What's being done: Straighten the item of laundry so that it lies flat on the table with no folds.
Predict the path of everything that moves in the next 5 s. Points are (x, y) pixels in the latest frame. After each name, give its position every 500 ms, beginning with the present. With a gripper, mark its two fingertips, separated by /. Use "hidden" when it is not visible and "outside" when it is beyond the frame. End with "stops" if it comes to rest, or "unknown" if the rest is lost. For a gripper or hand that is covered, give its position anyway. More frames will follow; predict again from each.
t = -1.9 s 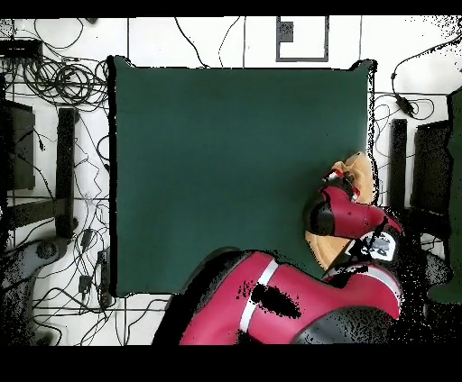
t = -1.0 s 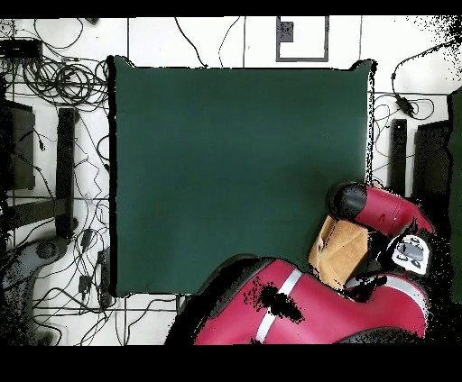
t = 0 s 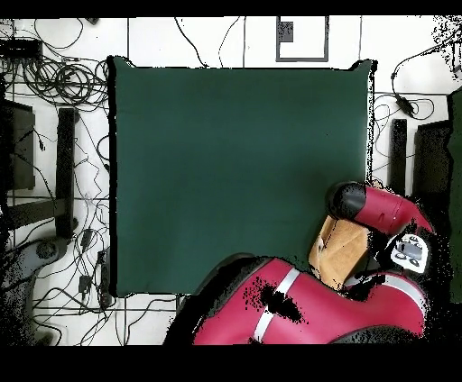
gripper: (362, 206)/(362, 206) (360, 202)/(360, 203) (356, 194)/(362, 207) (354, 192)/(360, 205) (350, 188)/(357, 200) (331, 175)/(336, 188) (314, 170)/(320, 182) (317, 171)/(322, 183) (318, 171)/(323, 183) stops

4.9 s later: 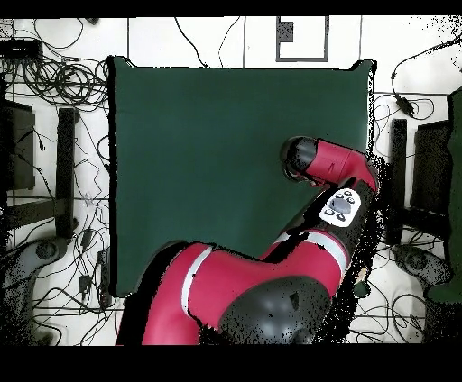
gripper: (320, 170)/(325, 182) (323, 170)/(329, 182) (328, 169)/(334, 181) (331, 168)/(337, 180) (331, 169)/(337, 181) (331, 169)/(337, 181) (336, 196)/(341, 207) (346, 210)/(351, 221) (345, 212)/(351, 223) (346, 217)/(347, 220) (345, 220)/(345, 220)

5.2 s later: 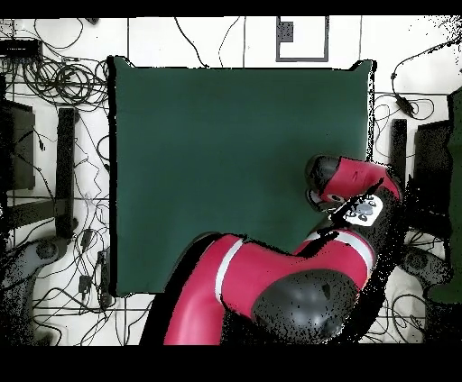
gripper: (342, 219)/(342, 219) (325, 213)/(325, 213) (307, 209)/(307, 209) (302, 206)/(302, 206) (298, 203)/(298, 203) (291, 195)/(291, 195) (284, 188)/(284, 188) (283, 186)/(283, 186) (281, 183)/(281, 183) (276, 174)/(276, 174) (277, 174)/(277, 174)

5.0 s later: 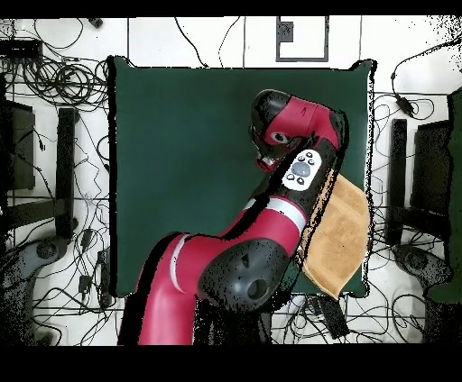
gripper: (277, 174)/(277, 174) (282, 176)/(282, 176) (291, 177)/(289, 181) (302, 178)/(299, 184) (314, 185)/(312, 190) (320, 192)/(320, 192) (336, 200)/(336, 200) (352, 199)/(352, 199) (358, 195)/(356, 206) stops

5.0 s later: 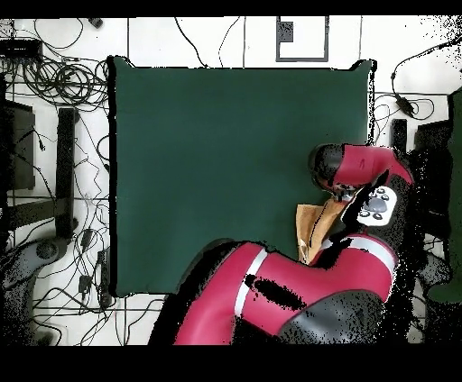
gripper: (356, 193)/(354, 206) (352, 198)/(352, 198) (351, 198)/(351, 198) (350, 193)/(350, 193) (352, 184)/(352, 184) (359, 193)/(359, 193) (364, 196)/(364, 196) (363, 193)/(363, 193) (358, 193)/(358, 193) (353, 190)/(353, 190) (351, 189)/(351, 189)

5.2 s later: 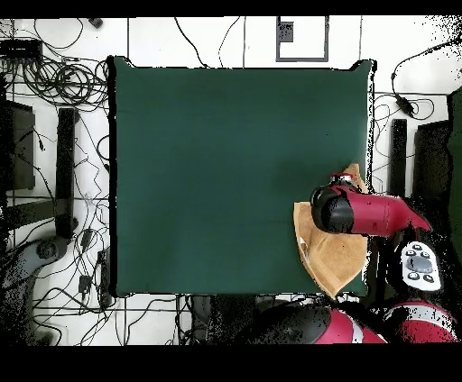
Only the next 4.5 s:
gripper: (349, 188)/(349, 188) (346, 180)/(347, 193) (347, 178)/(347, 192) (343, 190)/(343, 203) (341, 210)/(340, 224) (341, 212)/(340, 226) (339, 209)/(338, 223) (331, 203)/(332, 217) (325, 196)/(327, 210) (323, 206)/(326, 220)

